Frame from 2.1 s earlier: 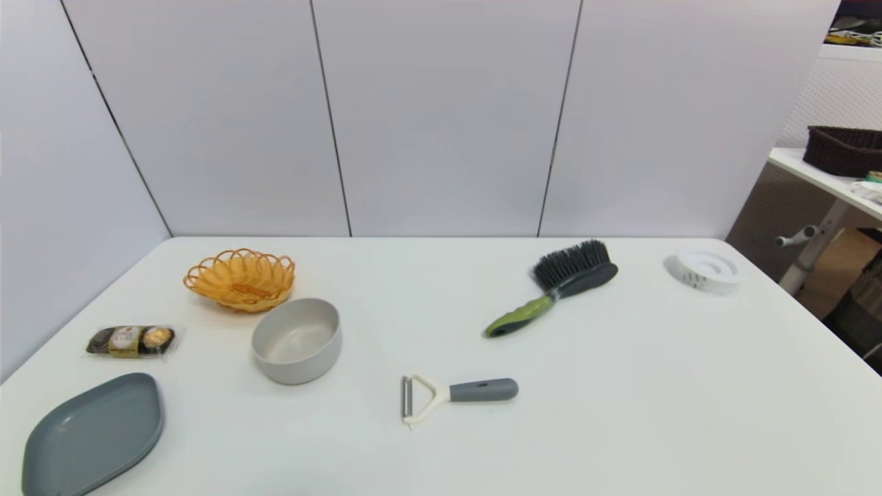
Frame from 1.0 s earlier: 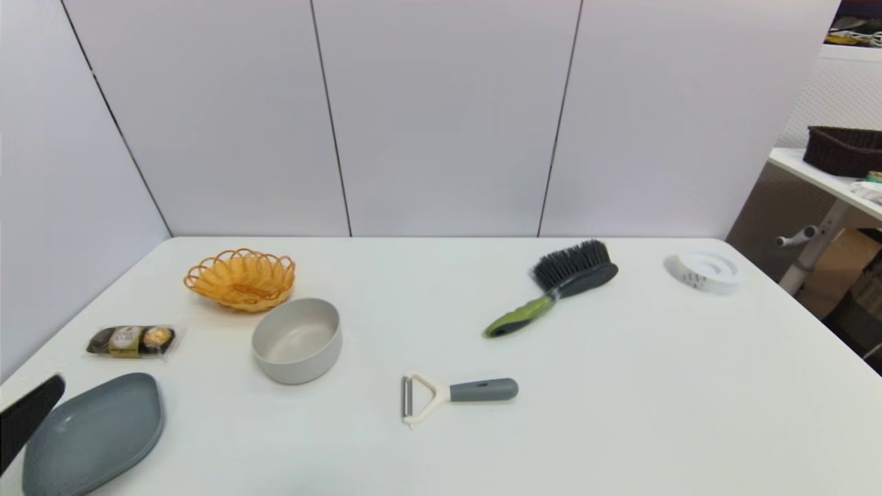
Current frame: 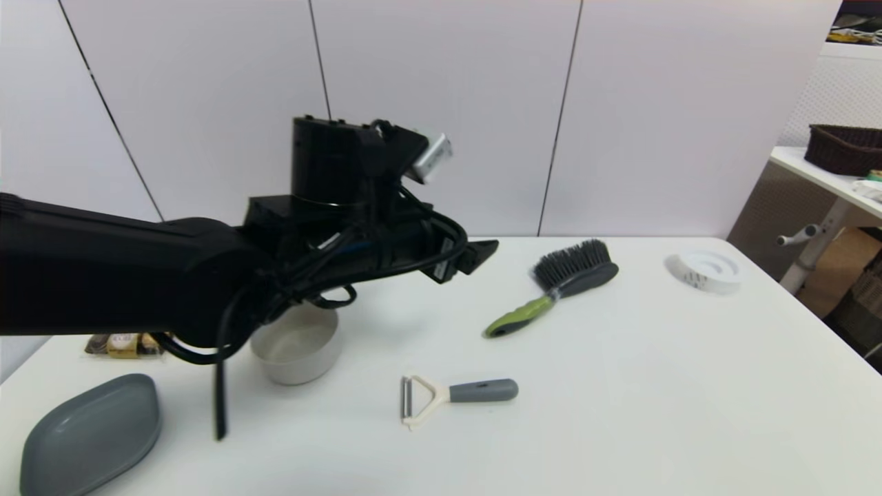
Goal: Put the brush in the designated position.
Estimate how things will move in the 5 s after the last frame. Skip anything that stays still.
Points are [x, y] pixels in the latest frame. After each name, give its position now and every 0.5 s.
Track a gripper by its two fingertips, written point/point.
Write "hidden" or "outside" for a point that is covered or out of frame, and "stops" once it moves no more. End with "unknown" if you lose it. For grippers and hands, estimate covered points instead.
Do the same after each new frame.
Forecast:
black brush with green handle: [558, 284] [558, 284] [558, 284] [563, 285] [570, 286] [576, 287] [565, 288] [562, 282] [569, 261] [536, 207] [488, 152]
robot's left gripper: [425, 206]/[486, 240] [478, 248]/[533, 281] [501, 265]/[554, 296] [518, 280]/[570, 310] [520, 287]/[569, 317] [531, 309]/[549, 321] [520, 334]/[532, 344] [528, 316]/[541, 325] [538, 287]/[552, 296] [538, 241]/[552, 250] [448, 181]/[459, 192]

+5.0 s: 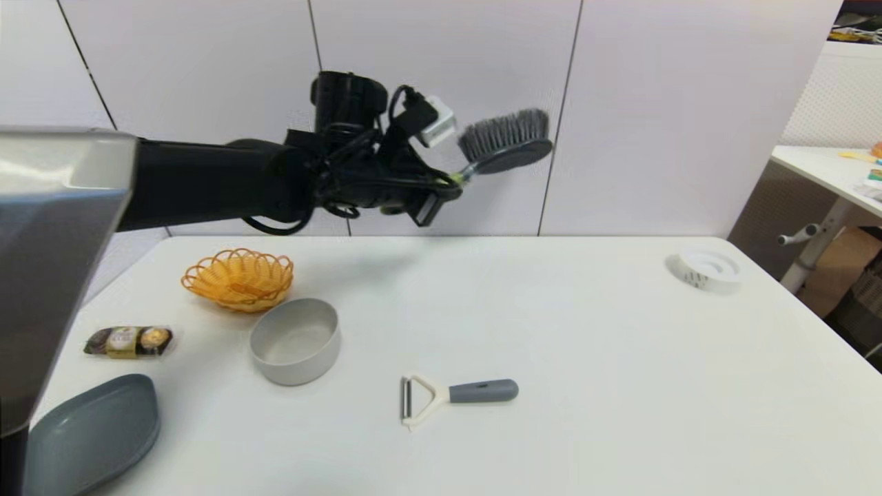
black brush with green handle: [488, 152] [408, 149] [351, 178] [315, 199] [294, 209] [287, 247] stops
robot's left gripper: [448, 181]/[459, 192] [358, 165]/[364, 178] [300, 189]/[303, 202] [266, 216]/[269, 228] [249, 223]/[253, 235] [249, 222]/[256, 246] [240, 204]/[253, 238] [225, 203]/[241, 237] [160, 221]/[196, 255] [114, 266]/[177, 303] outside/[100, 414]

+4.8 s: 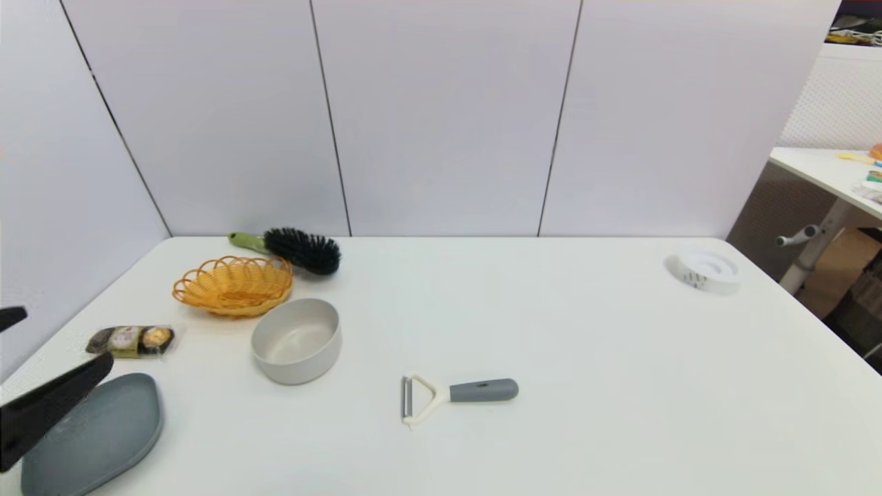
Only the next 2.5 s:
robot's left gripper: [37, 305]/[125, 345] outside/[84, 477] outside outside stops

